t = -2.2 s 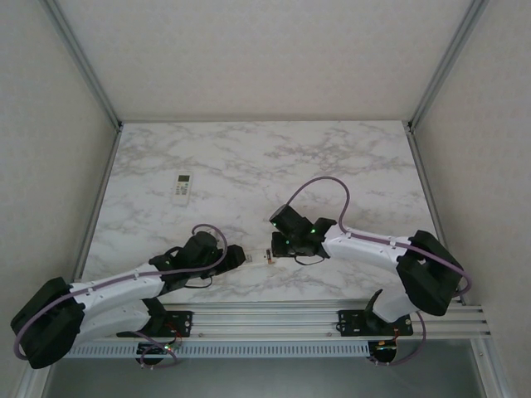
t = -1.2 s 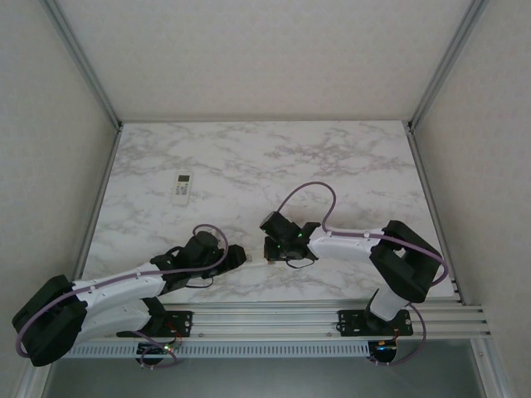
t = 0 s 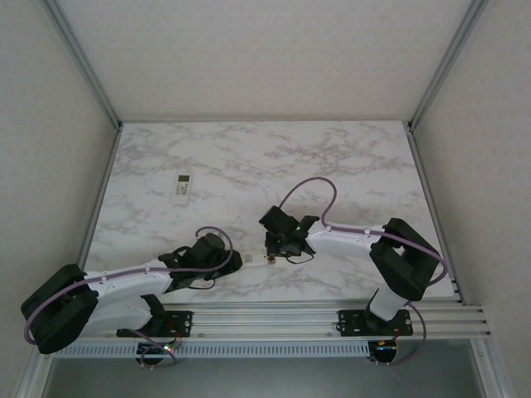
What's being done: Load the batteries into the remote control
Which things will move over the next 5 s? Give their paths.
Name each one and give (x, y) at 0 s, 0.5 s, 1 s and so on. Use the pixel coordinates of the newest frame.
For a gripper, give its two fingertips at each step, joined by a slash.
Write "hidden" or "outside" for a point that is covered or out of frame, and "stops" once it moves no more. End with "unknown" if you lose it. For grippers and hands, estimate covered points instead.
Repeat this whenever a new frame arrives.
robot's left gripper: (228, 265)/(239, 260) (228, 265)/(238, 261) (228, 264)/(238, 261) (228, 264)/(239, 261) (229, 264)/(239, 260) (229, 264)/(239, 260) (230, 262)/(243, 257) (226, 258)/(242, 252) (221, 243)/(239, 238) (219, 242)/(238, 238) (216, 241)/(234, 236)
robot's right gripper: (272, 248)/(276, 248) (271, 248)/(275, 249) (270, 247)/(273, 248) (270, 249)/(272, 249) (270, 251)/(272, 252) (272, 255)/(275, 255) (272, 250)/(277, 251) (270, 247)/(278, 247) (297, 204)/(312, 213) (287, 202)/(303, 217) (290, 204)/(302, 217)

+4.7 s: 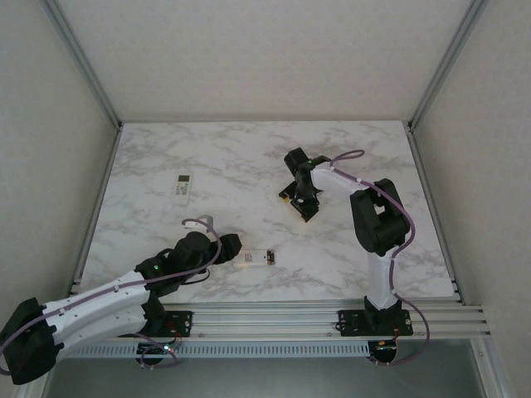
robot's left gripper: (219, 242)/(237, 237) (215, 241)/(233, 236) (215, 242)/(233, 236) (215, 242)/(233, 237) (215, 242)/(232, 237) (206, 235)/(226, 229) (199, 227)/(221, 221) (197, 226)/(219, 221) stops
robot's right gripper: (288, 203)/(302, 217) (291, 205)/(304, 219) (296, 210)/(309, 226) (295, 209)/(306, 226) (297, 216)/(306, 227) (281, 203)/(295, 202) (277, 249)/(281, 234) (278, 262)/(276, 247) (275, 265)/(272, 250) (274, 266)/(270, 249) (271, 266)/(266, 242)

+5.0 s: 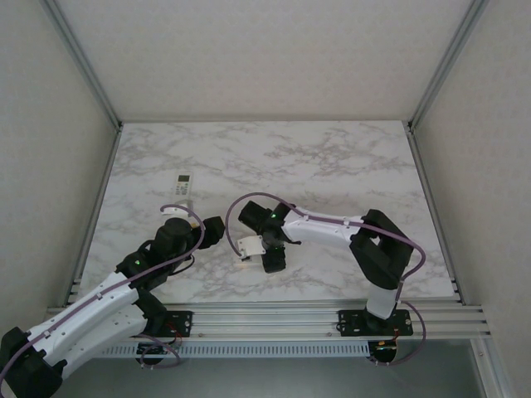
white remote control with orange-backlit display: (256, 258) (256, 258) (256, 258) (255, 258) (254, 260) (253, 261) (251, 262) (251, 261) (241, 229) (232, 226) (229, 228)
robot's left gripper: (195, 224)/(218, 218) (203, 231)/(223, 225) (211, 255)/(229, 248) (212, 260)/(229, 253) (230, 263)/(238, 259) (222, 249)/(234, 244) (201, 237)/(220, 226) (200, 238)/(220, 227) (209, 230)/(225, 219) (226, 220)/(228, 218) (222, 219)/(224, 218)
robot's right gripper: (271, 266)/(266, 242) (265, 240)/(280, 227) (271, 253)/(282, 254) (269, 252)/(276, 252) (266, 253)/(274, 254) (264, 256)/(278, 258) (258, 270)/(279, 249) (253, 272)/(263, 259) (242, 241)/(254, 235) (229, 239)/(240, 236) (227, 235)/(249, 230)

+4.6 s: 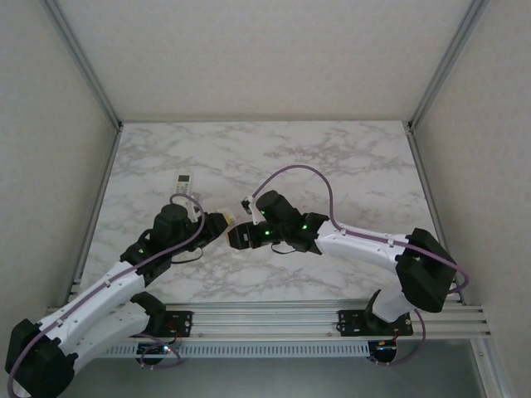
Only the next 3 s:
white remote control with orange-backlit display: (231, 227) (229, 228) (227, 217) (225, 206) (223, 195) stops
robot's left gripper: (226, 221)/(228, 220) (220, 215)/(222, 214) (224, 173)/(227, 173) (224, 182)/(227, 183) (228, 184)/(239, 188) (201, 149)/(234, 146) (138, 209)/(168, 198)
robot's right gripper: (229, 240)/(240, 237) (236, 225)/(259, 222) (298, 216)/(325, 222) (304, 218)/(332, 225) (316, 211)/(343, 221) (358, 196)/(386, 206) (352, 198)/(379, 203)

